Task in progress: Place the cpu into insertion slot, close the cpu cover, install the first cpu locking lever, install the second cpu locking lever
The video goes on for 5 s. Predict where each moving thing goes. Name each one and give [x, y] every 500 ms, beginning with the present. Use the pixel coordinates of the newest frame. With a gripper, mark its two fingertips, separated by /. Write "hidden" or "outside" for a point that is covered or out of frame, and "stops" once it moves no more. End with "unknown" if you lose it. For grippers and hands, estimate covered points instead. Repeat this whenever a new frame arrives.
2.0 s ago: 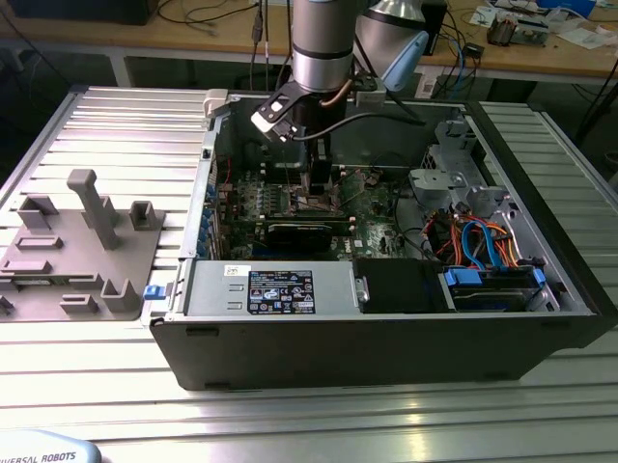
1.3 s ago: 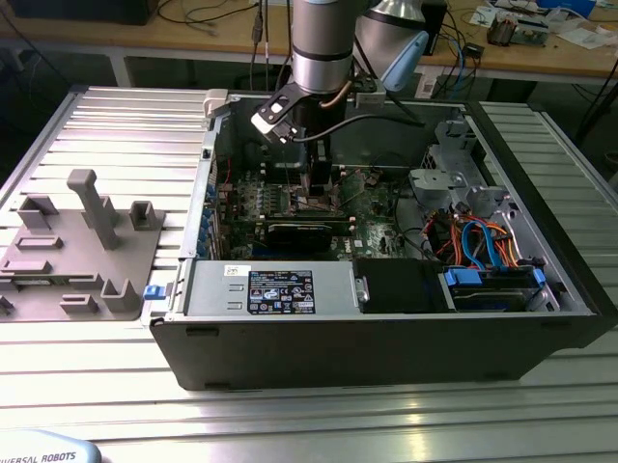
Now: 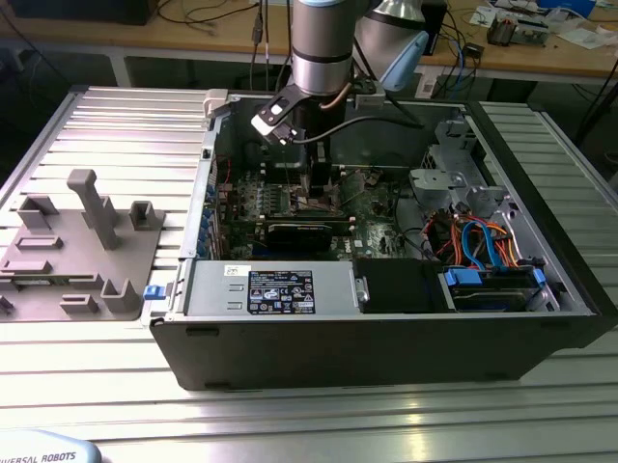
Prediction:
gripper: [317, 193]/[314, 176] [316, 192]/[314, 175] [316, 192]/[314, 175] [316, 193]/[314, 176] [316, 195]/[313, 178] [315, 197]/[313, 180] [314, 200]/[311, 182] [314, 201]/[311, 184] stops

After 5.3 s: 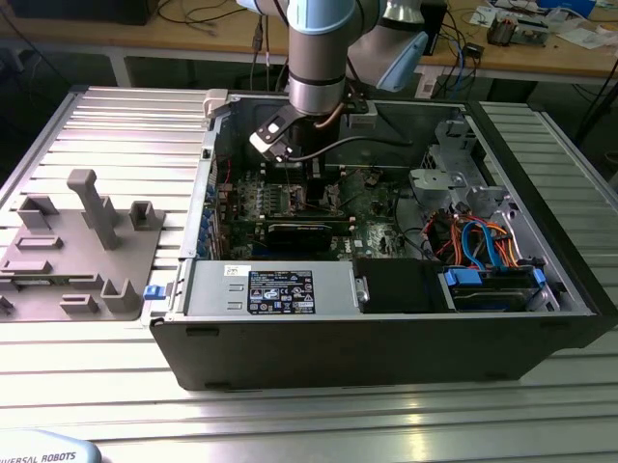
gripper: [312, 206]/[311, 189] [312, 206]/[310, 189] [312, 207]/[310, 190] [312, 207]/[310, 190] [312, 207]/[310, 190] [312, 208]/[310, 188] [313, 207]/[310, 188] [313, 202]/[311, 182] [313, 201]/[311, 185] [313, 196]/[312, 188] [313, 186]/[313, 186]

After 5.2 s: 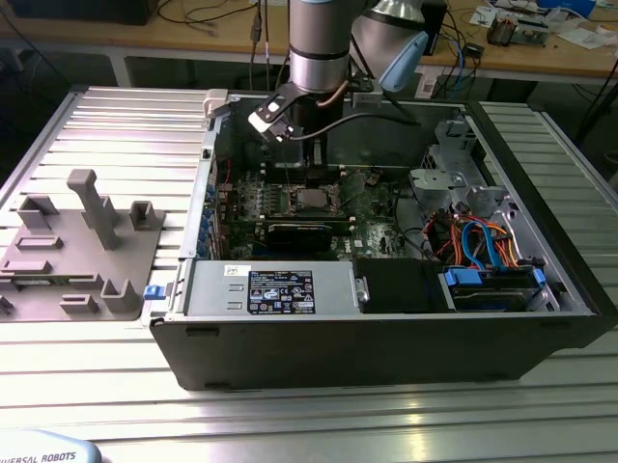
gripper: [313, 184]/[313, 184] [313, 182]/[313, 182] [314, 177]/[314, 176] [315, 168]/[315, 168] [316, 161]/[316, 161] [316, 156]/[316, 155] [316, 155]/[316, 155] [318, 157]/[318, 156] [322, 158]/[322, 157] [325, 159]/[325, 159] [329, 160]/[329, 160]

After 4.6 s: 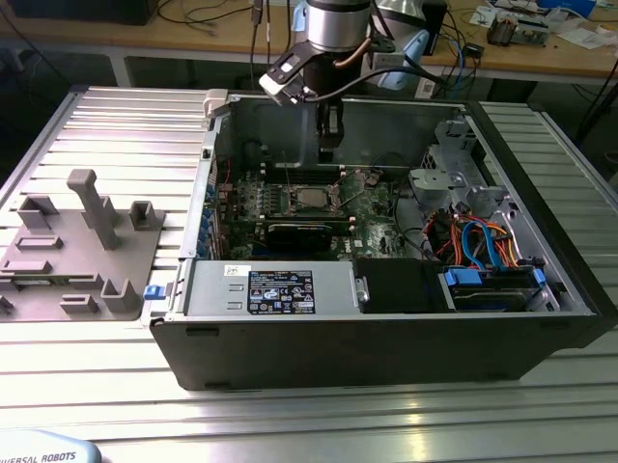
gripper: [326, 160]/[326, 159] [329, 160]/[329, 160] [332, 161]/[332, 160] [336, 161]/[336, 161] [342, 162]/[341, 161] [346, 162]/[346, 162] [350, 162]/[350, 162] [353, 162]/[353, 162] [357, 163]/[356, 162] [362, 163]/[362, 163] [366, 163]/[366, 163]

